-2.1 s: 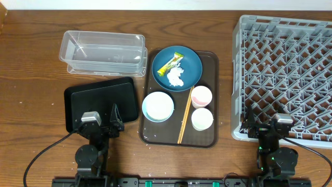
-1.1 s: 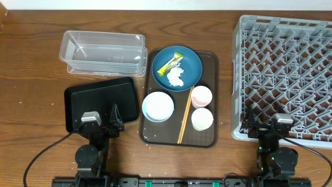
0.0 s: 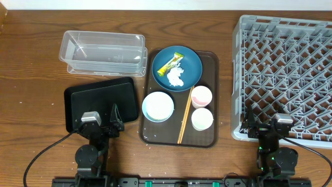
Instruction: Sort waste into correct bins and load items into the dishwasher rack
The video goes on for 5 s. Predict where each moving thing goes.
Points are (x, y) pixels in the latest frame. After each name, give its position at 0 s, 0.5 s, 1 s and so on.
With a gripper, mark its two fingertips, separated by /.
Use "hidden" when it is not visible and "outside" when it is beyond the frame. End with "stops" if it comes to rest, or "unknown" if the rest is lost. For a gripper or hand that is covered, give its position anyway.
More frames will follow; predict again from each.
pale green cup: (202, 119) (202, 119) (202, 119) (202, 119) (202, 119) (201, 120) (193, 115) (185, 94) (204, 94) (206, 93) (206, 92)
robot's left gripper: (91, 107)/(115, 105) (91, 108)/(115, 105) (91, 102)/(116, 99) (95, 106)/(120, 102) (138, 94)/(159, 96) (180, 113)/(195, 119) (189, 121)/(189, 121) (173, 83)/(174, 83) (198, 96)/(198, 96) (199, 97)/(199, 96) (195, 96)/(200, 95)
robot's right gripper: (250, 105)/(279, 107) (250, 105)/(278, 107) (253, 101)/(281, 105) (251, 100)/(281, 105) (253, 99)/(282, 104) (253, 100)/(282, 104) (254, 101)/(283, 106) (242, 93)/(270, 93) (207, 104)/(217, 88) (206, 102)/(211, 90) (208, 101)/(214, 91)

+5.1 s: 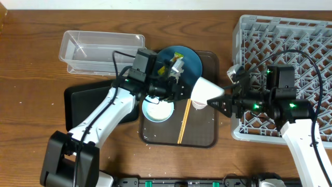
pale green cup: (206, 91) (272, 78) hidden hidden hidden hidden hidden (331, 118) hidden hidden hidden
pink cup: (201, 97) (201, 97) (201, 97) (201, 97) (201, 97) (201, 97) (201, 97) (201, 97) (200, 97) (194, 96) (189, 93)
robot's left gripper: (191, 96)/(197, 95) (129, 92)/(139, 90) (115, 89)/(127, 87) (115, 89)/(127, 87) (115, 90)/(127, 88) (115, 90)/(127, 88) (115, 90)/(127, 88) (117, 90)/(130, 88) (167, 80)/(179, 83) (189, 100)/(194, 101) (178, 88)/(178, 88)
robot's right gripper: (209, 99)/(216, 91) (266, 84)/(283, 87) (331, 86)/outside outside outside outside outside (291, 58)/(313, 69) (265, 64)/(290, 71) (265, 66)/(290, 72) (263, 67)/(290, 72)

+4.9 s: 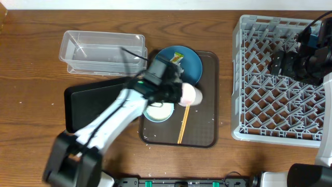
pink cup: (189, 95) (190, 86) (191, 82) (215, 78) (256, 71) (294, 78) (312, 96) (308, 99) stops
robot's left gripper: (181, 94)/(181, 94) (183, 82)/(184, 82) (186, 87)/(187, 86) (184, 88)/(189, 86) (145, 94)/(160, 90) (115, 88)/(133, 85) (114, 89)/(132, 86) (113, 91)/(133, 87) (133, 93)/(151, 92) (164, 110)/(179, 114) (171, 116)/(173, 117)
robot's right gripper: (268, 67)/(295, 73) (213, 92)/(223, 83) (197, 95)/(200, 82) (196, 92)/(198, 83) (231, 84)/(242, 82) (301, 83)/(318, 89) (311, 93)/(328, 103) (301, 78)/(326, 94) (252, 68)/(279, 74) (249, 70)/(276, 75) (249, 70)/(276, 75)

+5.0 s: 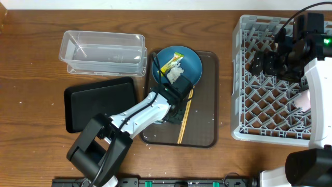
light blue bowl: (158, 108) (153, 113) (127, 102) (121, 96) (114, 90) (112, 90) (110, 93) (125, 97) (151, 104) (176, 110) (181, 111)
white rice: hidden (153, 112) (127, 101) (117, 101) (113, 104) (110, 105) (108, 106) stops
robot's left gripper: (171, 116)/(173, 117) (166, 117)/(167, 118) (141, 97)/(142, 97) (125, 87)/(125, 87) (113, 79)/(113, 79) (99, 80)/(99, 80) (100, 81)/(100, 81) (141, 97)/(141, 97) (185, 113)/(185, 113) (193, 115)/(198, 118) (168, 91)/(183, 96)

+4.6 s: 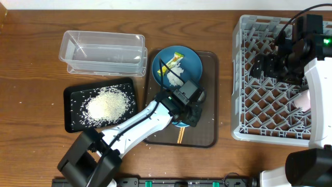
yellow-green snack wrapper: (170, 64) (170, 64) (170, 64) (170, 64) hidden hidden (105, 55) stops
crumpled white tissue: (175, 76) (175, 76) (175, 76) (175, 76) (161, 61) (137, 43) (123, 61) (123, 61) (123, 61) hidden (123, 61)
robot's left gripper: (189, 114)/(198, 118) (160, 80)/(175, 83) (157, 54)/(172, 57) (170, 75)/(180, 79) (165, 60)/(165, 60) (119, 45)/(128, 45) (121, 44)/(134, 44) (175, 61)/(188, 65) (193, 79)/(204, 85) (159, 70)/(175, 75) (84, 85)/(107, 74)
robot's right gripper: (251, 73)/(278, 78) (251, 73)/(278, 78) (251, 73)/(278, 78) (251, 73)/(278, 78) (251, 73)/(278, 79) (251, 74)/(278, 79) (251, 74)/(278, 79) (251, 74)/(278, 79) (251, 75)/(278, 80) (247, 61)/(273, 66) (197, 52)/(221, 50)

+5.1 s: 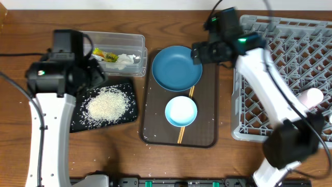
dark blue plate: (177, 68) (217, 47) (257, 25) (307, 22) hidden hidden hidden hidden hidden hidden hidden
robot's left gripper: (75, 88)/(97, 75) (71, 91)/(93, 76) (72, 91)/(93, 76) (73, 91)/(95, 76) (74, 91)/(95, 76) (74, 91)/(95, 76) (74, 91)/(95, 76) (74, 92)/(95, 77) (74, 92)/(95, 77) (74, 94)/(96, 79) (74, 98)/(96, 83)
robot's right gripper: (192, 57)/(213, 55) (197, 75)/(197, 75) (262, 29)/(262, 29) outside outside outside outside outside (329, 32)/outside (255, 52)/(277, 50) (209, 78)/(224, 75)

